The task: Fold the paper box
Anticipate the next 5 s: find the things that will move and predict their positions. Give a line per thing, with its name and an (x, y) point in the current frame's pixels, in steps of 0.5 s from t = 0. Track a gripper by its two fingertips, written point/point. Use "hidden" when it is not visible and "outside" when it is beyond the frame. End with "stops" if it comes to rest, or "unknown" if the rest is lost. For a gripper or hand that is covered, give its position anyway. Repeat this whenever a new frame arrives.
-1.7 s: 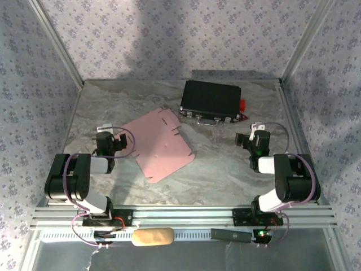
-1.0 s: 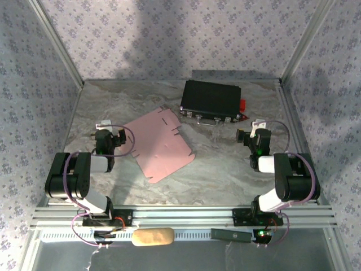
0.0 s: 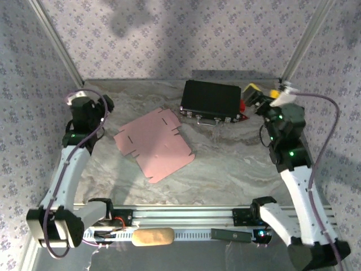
robot's left gripper: (96, 109)/(108, 100) (124, 154)/(133, 146) (132, 157)/(141, 148) (134, 157)/(142, 149) stops
robot's right gripper: (249, 86)/(269, 92) (183, 128)/(195, 129) (174, 130)/(184, 131) (169, 130)/(179, 131) (169, 131)/(179, 132) (170, 130)/(180, 132) (170, 131)/(180, 133) (174, 137)/(184, 139) (174, 139)/(182, 141) (175, 135)/(180, 138) (176, 141)/(177, 141)

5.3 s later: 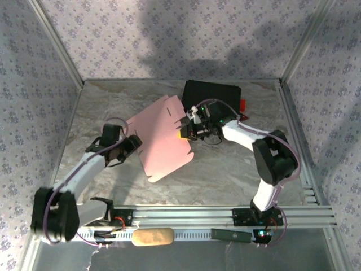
pink paper box: (159, 138) (179, 109) (187, 99) (182, 97) (187, 93) (191, 98) (193, 102) (193, 102) (191, 102) (183, 108) (197, 114)
robot's left gripper: (130, 152)/(140, 144) (145, 140)/(154, 131) (170, 139)/(178, 128) (176, 124)/(176, 124) (166, 108)/(166, 107) (162, 118)/(162, 118) (163, 116)/(163, 116) (162, 115)/(162, 115) (154, 116)/(157, 112) (145, 126)/(157, 122) (166, 136)/(177, 144)
robot's right gripper: (178, 136)/(179, 137) (193, 117)/(193, 117) (195, 112)/(195, 112) (195, 117)/(196, 119) (245, 88)/(253, 104) (234, 89)/(241, 101) (228, 97)/(233, 104) (226, 99)/(228, 104) (228, 99)/(228, 99) (212, 103)/(212, 103) (220, 111)/(220, 111)

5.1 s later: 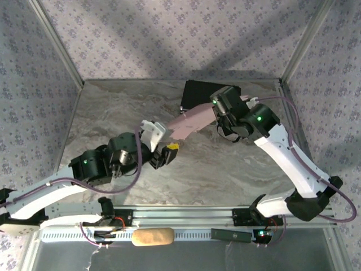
pink paper box: (201, 115) (202, 115) (205, 115) (196, 110) (186, 123) (190, 140) (191, 145) (190, 147) (189, 148) stops
robot's left gripper: (166, 134)/(178, 145) (181, 128)/(191, 142) (187, 123)/(191, 129) (166, 107)/(167, 108) (162, 124)/(162, 124) (166, 130)/(166, 130) (167, 130)/(167, 130) (166, 132)/(167, 132) (166, 135)/(167, 135) stops
robot's right gripper: (222, 114)/(222, 114) (225, 116)/(226, 116) (223, 115)/(223, 116) (235, 92)/(240, 113) (210, 89)/(216, 109) (193, 93)/(199, 112) (191, 102)/(195, 116) (190, 112)/(190, 114) (188, 114)/(189, 119) (186, 115)/(188, 122) (187, 120)/(187, 121)

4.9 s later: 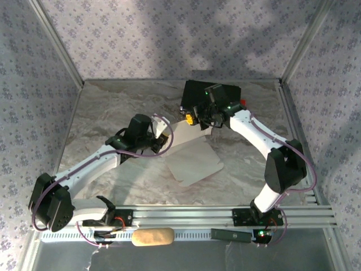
pink paper box: (188, 150) (190, 152) (191, 154) (191, 156) (192, 157) (191, 155) (191, 155) (196, 158) (197, 154) (196, 146) (195, 135)
robot's left gripper: (167, 137)/(167, 137) (165, 139)/(165, 139) (164, 141)/(164, 141) (163, 142)/(164, 142) (164, 142)/(164, 142) (164, 141)/(165, 141) (166, 140)/(166, 140) (166, 140)/(166, 140) (150, 116)/(159, 115) (166, 123)/(175, 121) (170, 110)/(178, 108)
robot's right gripper: (187, 119)/(187, 120) (184, 122)/(184, 122) (182, 124)/(183, 125) (183, 126)/(184, 128) (185, 128)/(185, 131) (188, 123)/(190, 129) (194, 122)/(196, 129) (194, 124)/(194, 124) (199, 125)/(199, 126) (203, 118)/(203, 118) (205, 106)/(205, 106)

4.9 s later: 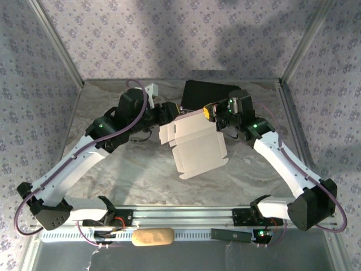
pink paper box: (195, 139) (194, 118) (195, 109) (197, 109) (198, 110) (196, 113) (192, 115) (189, 116) (196, 123) stops
robot's left gripper: (169, 112)/(177, 109) (171, 101)/(179, 98) (174, 107)/(182, 104) (171, 110)/(180, 108) (177, 117)/(185, 114) (178, 115)/(187, 111) (176, 112)/(181, 108) (177, 108)/(177, 108) (137, 110)/(144, 107) (155, 132)/(157, 131) (166, 124)/(167, 124)
robot's right gripper: (205, 109)/(205, 110) (207, 94)/(207, 94) (207, 94)/(207, 95) (207, 95)/(207, 95) (207, 95)/(207, 96) (207, 98)/(207, 99) (206, 103)/(206, 103) (205, 104)/(205, 105) (214, 106)/(214, 106) (219, 107)/(219, 108) (217, 107)/(217, 107)

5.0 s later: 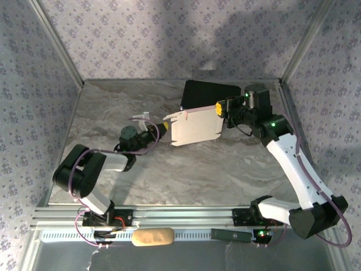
pink paper box: (197, 124) (197, 123) (196, 121) (199, 122) (200, 122) (202, 121) (202, 121) (201, 120) (202, 120) (203, 119) (206, 119)
robot's left gripper: (166, 124)/(167, 124) (168, 118)/(170, 118) (169, 112)/(170, 112) (178, 120)/(179, 120) (177, 122)/(179, 122) (178, 124)/(181, 124) (173, 127)/(176, 126) (167, 119)/(169, 118) (173, 116)/(175, 114) (177, 118)/(179, 117) (184, 117)/(187, 116)
robot's right gripper: (217, 107)/(217, 107) (217, 107)/(217, 107) (221, 106)/(221, 106) (221, 103)/(221, 104) (220, 100)/(220, 100) (220, 100)/(220, 100) (221, 102)/(221, 102) stops

